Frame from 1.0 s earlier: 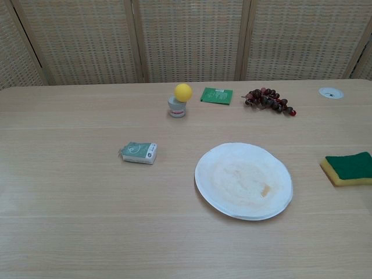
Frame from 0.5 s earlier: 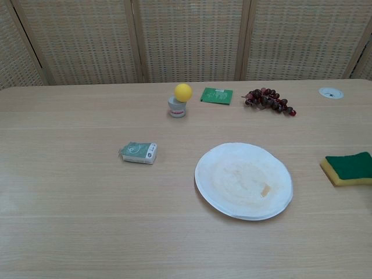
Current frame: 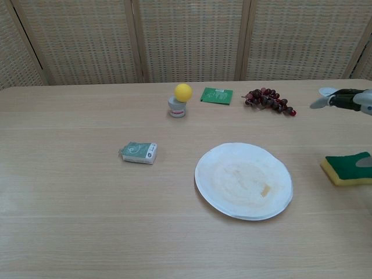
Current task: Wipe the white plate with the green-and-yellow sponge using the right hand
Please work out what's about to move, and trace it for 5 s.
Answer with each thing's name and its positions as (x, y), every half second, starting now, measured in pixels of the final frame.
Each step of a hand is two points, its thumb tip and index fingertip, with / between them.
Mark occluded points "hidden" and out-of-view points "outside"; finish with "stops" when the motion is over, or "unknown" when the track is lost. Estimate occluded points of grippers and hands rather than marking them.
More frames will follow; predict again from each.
green-and-yellow sponge: (350, 169) (350, 169) (350, 167) (349, 166) (341, 155) (300, 134) (250, 146) (249, 181) (254, 187) (259, 189) (262, 170)
right robot hand: (357, 164)/(311, 106) (339, 180)/(295, 138) (348, 182)/(309, 146) (348, 181)/(319, 153) (332, 165)/(316, 147) (291, 138)/(279, 121) (239, 145)/(225, 131) (236, 181)/(224, 169) (241, 188)/(231, 176) (245, 192)/(235, 180) (247, 172)/(237, 161)

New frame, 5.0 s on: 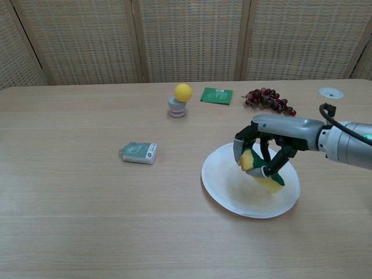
green-and-yellow sponge: (262, 170) (269, 187) (266, 181) (263, 179) (264, 191) (259, 184) (255, 191) (262, 195) (265, 133) (287, 134) (285, 143)
white plate: (251, 180) (253, 179) (251, 180) (251, 180) (252, 181) (252, 182) (252, 181) (258, 181) stops
right robot hand: (247, 172)/(237, 161) (254, 190)/(243, 178) (251, 184)/(242, 173) (247, 182)/(238, 172) (249, 195)/(239, 184) (244, 188)/(234, 178) (239, 194)/(231, 184) (245, 200)/(235, 188) (250, 133)/(243, 124) (276, 133)/(264, 112) (298, 130)/(274, 79)

